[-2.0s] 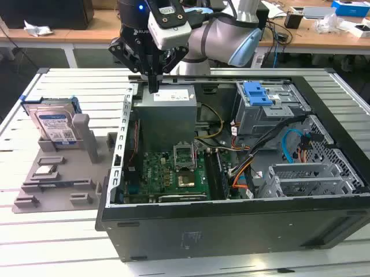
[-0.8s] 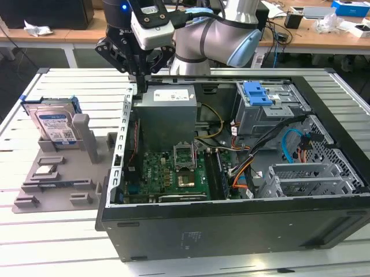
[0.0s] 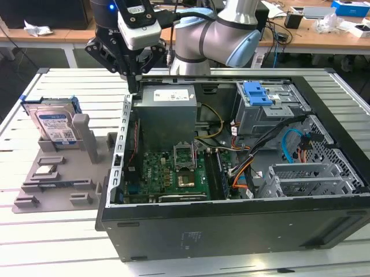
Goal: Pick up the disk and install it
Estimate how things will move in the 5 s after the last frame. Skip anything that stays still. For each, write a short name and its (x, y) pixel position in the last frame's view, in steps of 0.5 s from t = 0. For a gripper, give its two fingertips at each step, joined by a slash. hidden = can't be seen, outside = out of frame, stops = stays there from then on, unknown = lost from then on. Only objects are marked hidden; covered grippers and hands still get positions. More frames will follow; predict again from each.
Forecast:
gripper: (140, 91)/(140, 91) (134, 91)/(134, 91) (132, 91)/(131, 91) (127, 91)/(127, 91) (123, 91)/(123, 91) (120, 91)/(119, 91) (116, 91)/(116, 91) (113, 91)/(112, 91) (109, 92)/(109, 92) (105, 92)/(105, 92) (100, 92)/(100, 92)

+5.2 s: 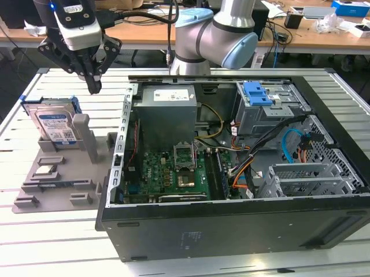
gripper: (99, 92)/(99, 92) (95, 92)/(94, 92) (91, 92)/(91, 92) (90, 92)/(90, 92) (87, 92)/(87, 92) (85, 92)/(85, 92) (82, 92)/(82, 92) (78, 92)/(77, 92) (75, 92)/(74, 92) (71, 92)/(70, 92) (67, 92)/(67, 92)

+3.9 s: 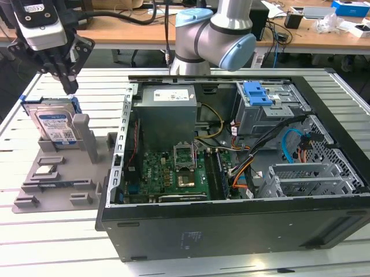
gripper: (75, 92)/(75, 92) (72, 92)/(71, 92) (68, 92)/(67, 92) (65, 92)/(64, 92) (61, 92)/(60, 92) (58, 92)/(57, 92) (53, 92)/(52, 92) (47, 92)/(46, 92) (42, 92)/(42, 92) (38, 92)/(38, 92) (35, 92)/(35, 92)

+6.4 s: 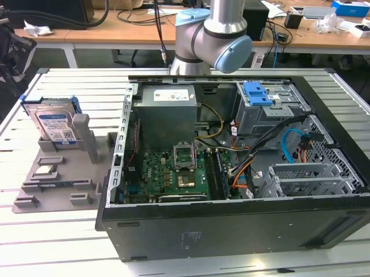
gripper: (23, 93)/(23, 93) (19, 93)/(18, 93) (15, 93)/(14, 93) (10, 93)/(10, 93) (6, 93)/(5, 93) (0, 93)/outside outside outside outside outside outside

